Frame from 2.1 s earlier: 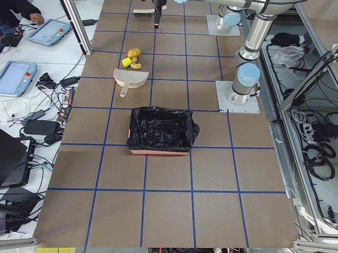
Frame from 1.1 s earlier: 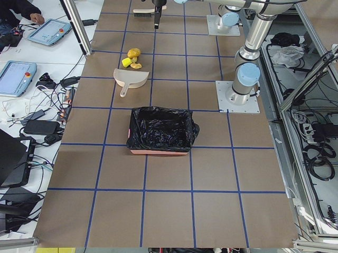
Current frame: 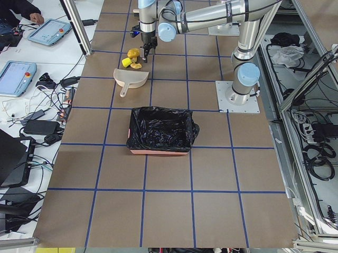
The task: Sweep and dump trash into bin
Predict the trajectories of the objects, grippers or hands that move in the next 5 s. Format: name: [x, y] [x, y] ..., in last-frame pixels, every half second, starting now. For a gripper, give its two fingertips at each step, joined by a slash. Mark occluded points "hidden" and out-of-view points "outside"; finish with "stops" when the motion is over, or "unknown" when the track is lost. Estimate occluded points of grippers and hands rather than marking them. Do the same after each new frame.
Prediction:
hand brush with black bristles: [146, 12] [146, 12] [146, 12] [146, 12] [146, 12] [146, 12] [146, 12] [145, 11] [143, 12] [142, 28] [142, 39]
robot's left gripper: [146, 63]/[153, 56] [134, 72]/[147, 68] [129, 77]/[143, 76] [124, 85]/[138, 86] [120, 86]/[134, 86] [120, 89]/[135, 89] [121, 92]/[135, 92] [122, 92]/[134, 92] [125, 93]/[131, 93] stops
robot's right gripper: [158, 6]/outside [158, 12]/[157, 6] [160, 14]/[158, 9] [161, 15]/[159, 10] [161, 14]/[160, 11] [160, 14]/[159, 11] [160, 13]/[159, 11] [158, 9]/[158, 7] [157, 14]/[157, 12] [157, 29]/[158, 27] [156, 43]/[157, 41]

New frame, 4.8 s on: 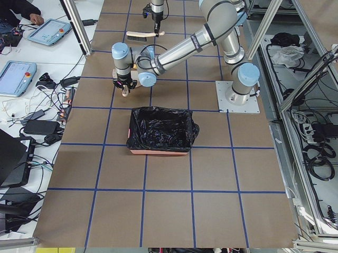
hand brush with black bristles: [142, 36] [142, 42] [143, 48] [143, 53] [142, 58] hidden hidden hidden [142, 51] [136, 37] [128, 13]
curved bread piece: [136, 64] [136, 64] [136, 64] [136, 66] [135, 68] [135, 71] [136, 74] [136, 74] [137, 74] [138, 73] [139, 72]
robot's right gripper: [157, 39]/[157, 36] [157, 46]/[157, 44] [157, 50]/[158, 48] [156, 56]/[157, 53] [154, 60]/[155, 58] [155, 63]/[156, 61] [157, 66]/[158, 64] [158, 68]/[159, 65] [158, 62]/[158, 60] [146, 39]/[147, 37] [141, 16]/[142, 14]

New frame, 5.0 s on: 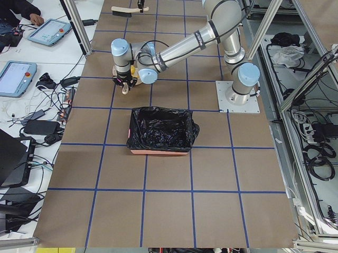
beige dustpan: [129, 75] [131, 73] [136, 76] [147, 91] [157, 106] [160, 113] [162, 120] [163, 128] [164, 131] [165, 129] [160, 120]
hand brush with black bristles: [127, 11] [135, 8] [141, 7] [143, 8] [144, 10] [145, 10] stops
yellow-brown potato: [129, 70] [132, 66] [137, 69] [148, 86] [159, 102] [160, 108] [161, 111] hidden hidden hidden [152, 121]
yellow sponge piece: hidden hidden hidden hidden [145, 107] [149, 112] [151, 119] [152, 127] [153, 133] [155, 135] [156, 137]
curved bread piece: [139, 72] [143, 69] [148, 72] [159, 88] [169, 104] [173, 109] [176, 115] [175, 123] [176, 128] [178, 129] [179, 130]
robot's left gripper: [124, 89]/[129, 90] [126, 88]/[131, 88] [132, 89]/[138, 89] [141, 107]/[147, 107] [152, 128]/[159, 129] [158, 134]/[165, 134] [155, 142]/[162, 143] [158, 147]/[165, 147] [158, 146]/[166, 145] [160, 135]/[168, 134] [160, 132]/[167, 132]
robot's right gripper: [141, 15]/[142, 12] [150, 5]/[150, 3] [155, 8]/[155, 6] [156, 9]/[156, 7] [157, 10]/[158, 8] [158, 11]/[158, 9] [158, 11]/[158, 9] [158, 11]/[158, 9] [158, 12]/[158, 7] [157, 11]/[157, 5] [153, 2]/outside

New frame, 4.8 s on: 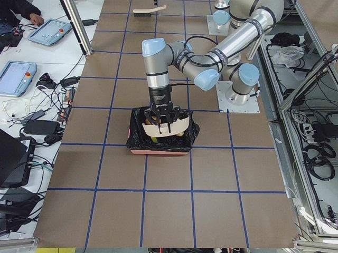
beige dustpan: [166, 128] [154, 111] [142, 94] [132, 82] [125, 76] [126, 77] [127, 77] [128, 77] [130, 78] stops
robot's left gripper: [161, 134]/[169, 133] [150, 127]/[158, 127] [133, 107]/[140, 108] [128, 93]/[134, 93] [123, 90]/[128, 90] [121, 90]/[127, 90] [121, 90]/[126, 90] [121, 91]/[126, 91] [123, 91]/[128, 91] [123, 91]/[128, 92] [120, 85]/[132, 86]
robot's right gripper: [155, 7]/[155, 1] outside outside outside outside outside stops

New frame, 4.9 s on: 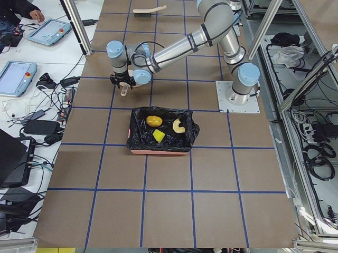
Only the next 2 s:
robot's left gripper: [120, 87]/[131, 88] [121, 75]/[133, 73] [132, 55]/[142, 50] [149, 45]/[153, 35] [158, 43]/[158, 32]

